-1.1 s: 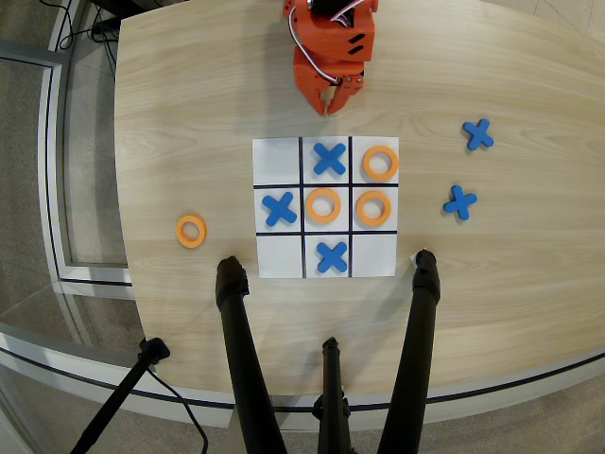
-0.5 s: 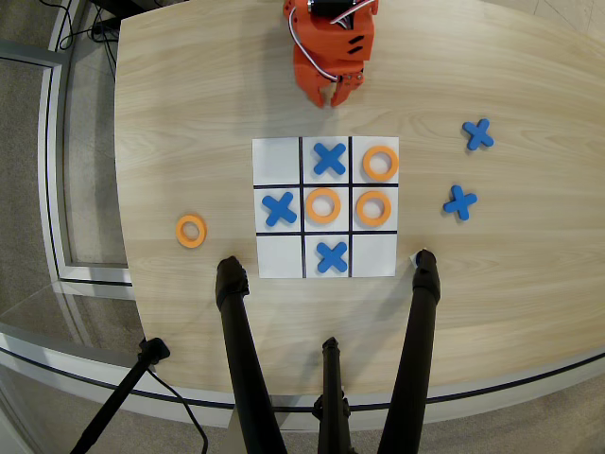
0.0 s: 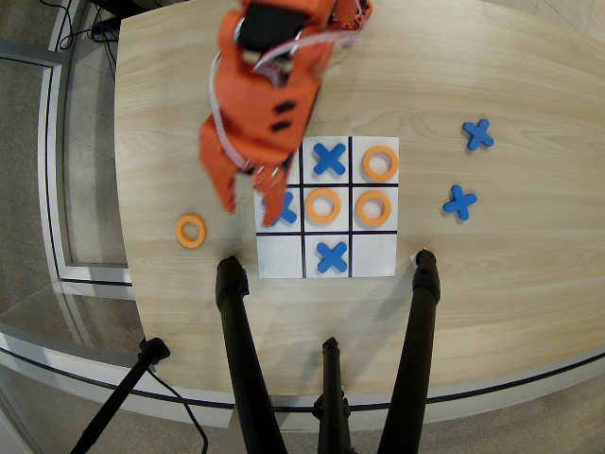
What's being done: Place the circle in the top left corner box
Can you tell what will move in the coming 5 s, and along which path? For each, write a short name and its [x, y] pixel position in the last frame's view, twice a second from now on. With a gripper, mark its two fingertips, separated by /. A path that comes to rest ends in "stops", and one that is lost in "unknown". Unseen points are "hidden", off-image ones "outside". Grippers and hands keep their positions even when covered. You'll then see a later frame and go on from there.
orange ring: [191, 231] [191, 231] [191, 231] [191, 231] hidden hidden [203, 162] [304, 173] [384, 213] [385, 250] [378, 256]
gripper: [241, 211]/[267, 220] [178, 237]/[198, 247] [187, 229]/[206, 238] [189, 236]/[206, 246] [200, 220]/[217, 231] [212, 166]/[228, 178] [219, 155]/[222, 157] [313, 182]/[318, 182] [394, 210]/[398, 210] [397, 258]/[400, 259] [390, 257]/[393, 258]

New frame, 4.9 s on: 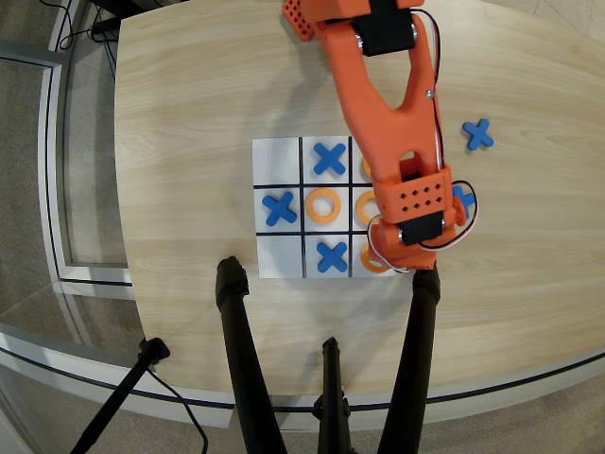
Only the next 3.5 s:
gripper: [391, 259]/[394, 259] [390, 261]/[394, 261] [384, 260]/[387, 261] [384, 260]/[387, 261] [383, 256]/[392, 256] [373, 245]/[387, 246] [332, 131]/[344, 131] [304, 108]/[304, 108]

